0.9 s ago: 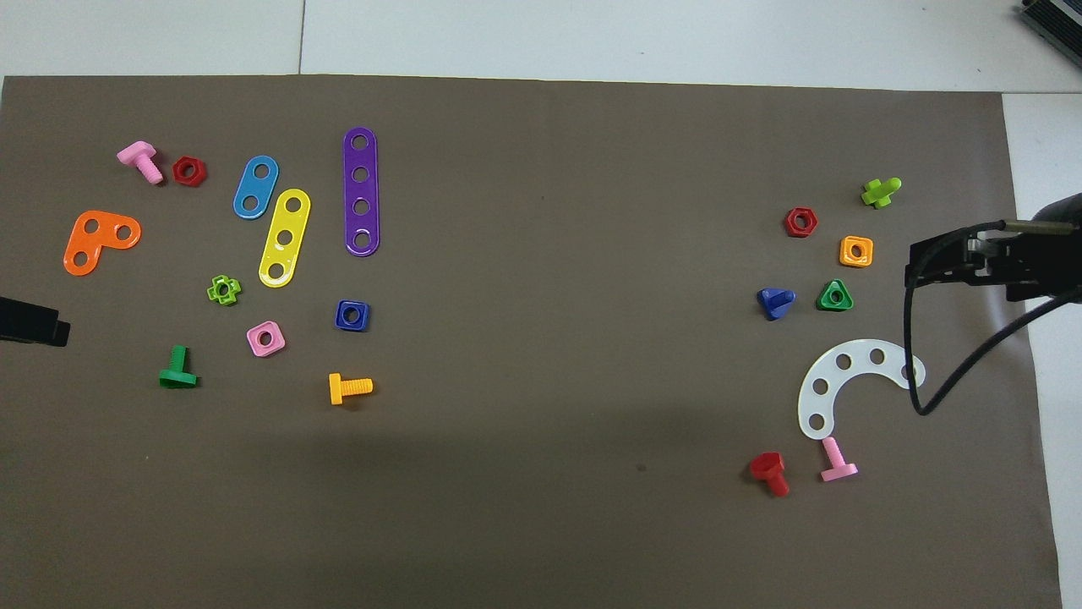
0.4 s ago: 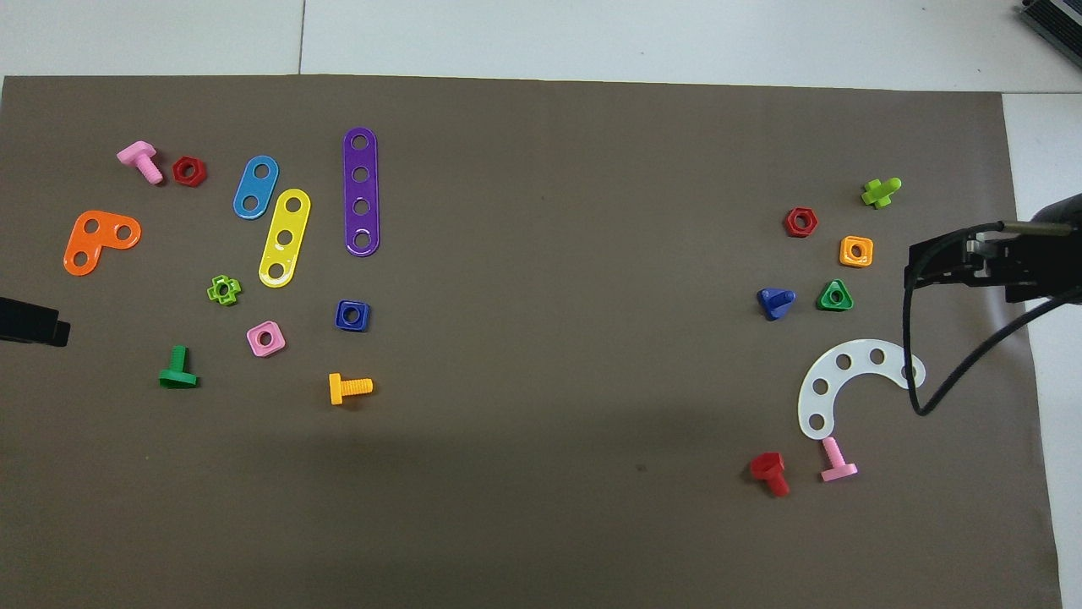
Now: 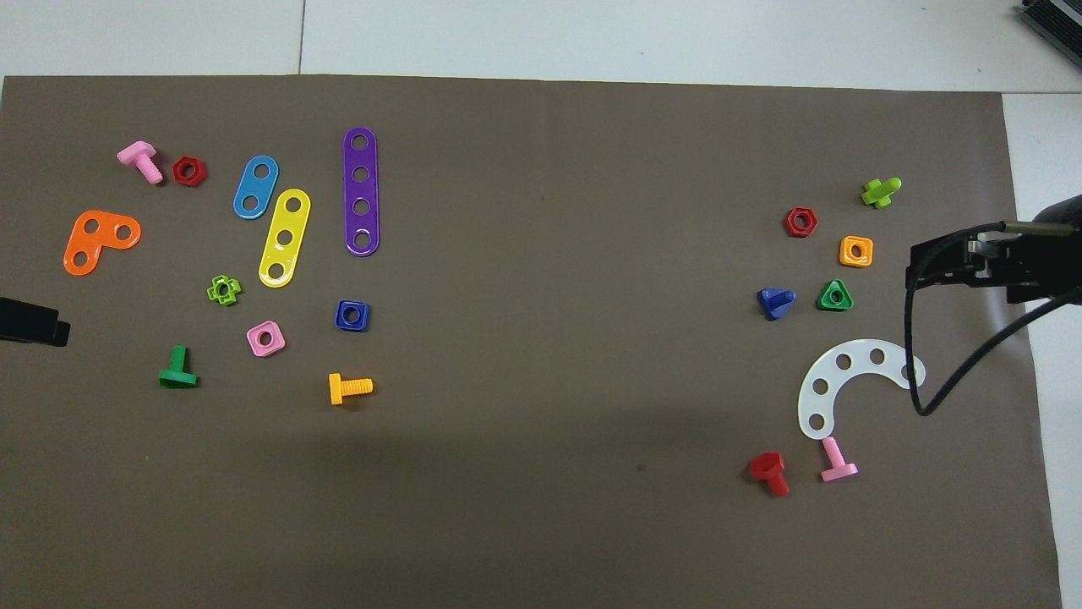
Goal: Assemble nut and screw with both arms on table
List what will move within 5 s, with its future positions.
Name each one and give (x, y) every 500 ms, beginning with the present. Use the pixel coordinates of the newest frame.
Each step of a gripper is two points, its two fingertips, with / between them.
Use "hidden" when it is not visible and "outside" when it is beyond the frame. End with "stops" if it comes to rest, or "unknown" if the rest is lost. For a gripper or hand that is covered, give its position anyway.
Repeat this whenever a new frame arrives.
blue triangular-head screw: (776, 303) (776, 303) (776, 303) (776, 303) (776, 303) (776, 303) (776, 303) (681, 325) hidden hidden hidden
robot's left gripper: (55, 333)/outside (75, 343)/outside (163, 332)/(83, 329) (268, 297)/(205, 293) (314, 299)/(257, 296) (353, 294)/(300, 290) (370, 301)/(322, 297) (367, 311)/(327, 308) (359, 312)/(331, 309) (356, 308)/(328, 304) (369, 299)/(340, 298)
robot's right gripper: (1004, 285)/(909, 274) (934, 274)/(858, 269) (870, 290)/(808, 287) (828, 290)/(777, 289) (810, 292)/(766, 291) (793, 295)/(775, 295) (784, 293)/(772, 292) (664, 309)/(652, 307) (583, 339)/(570, 336) (554, 347)/(542, 344) (577, 346)/(532, 335)

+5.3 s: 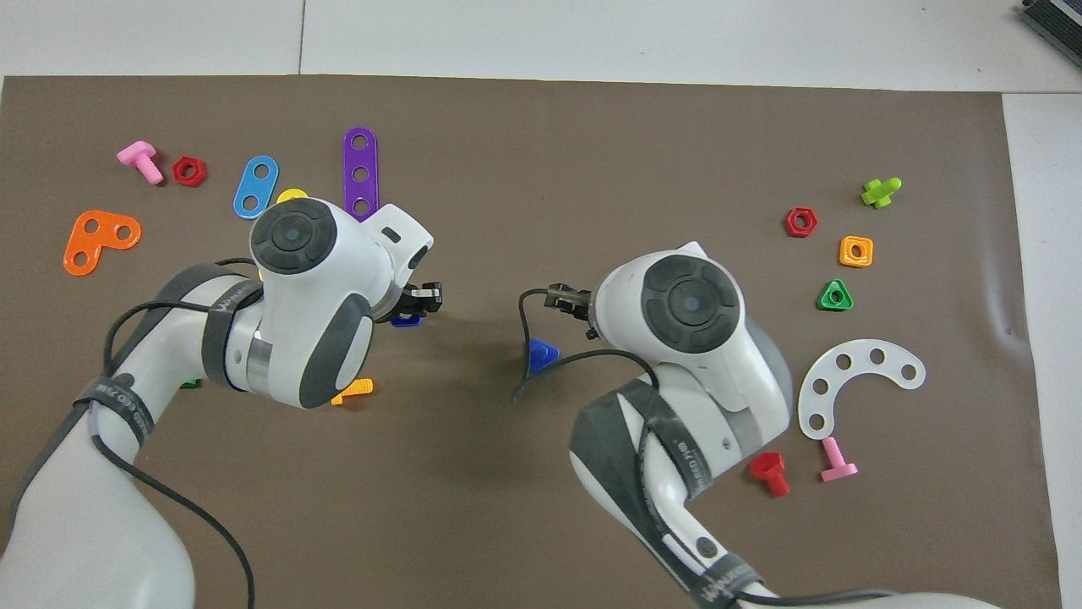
blue square nut: (406, 311) (508, 344) (544, 355) (549, 355) (549, 355) hidden hidden (548, 362) stops
robot's left gripper: (424, 306)/(394, 309) (514, 340)/(485, 347) (549, 351)/(520, 361) (559, 330)/(530, 341) (563, 335)/(535, 345) (564, 350)/(536, 360) (562, 354)/(534, 364) (577, 334)/(518, 354) (454, 255)/(383, 281) (207, 254)/(129, 268) (100, 306)/(9, 310)
robot's right gripper: (639, 322)/(576, 304) (840, 279)/(765, 258) (962, 264)/(876, 243) (1024, 267)/(927, 250) (1017, 283)/(921, 267) (1011, 287)/(917, 272) (1006, 290)/(912, 275) stops

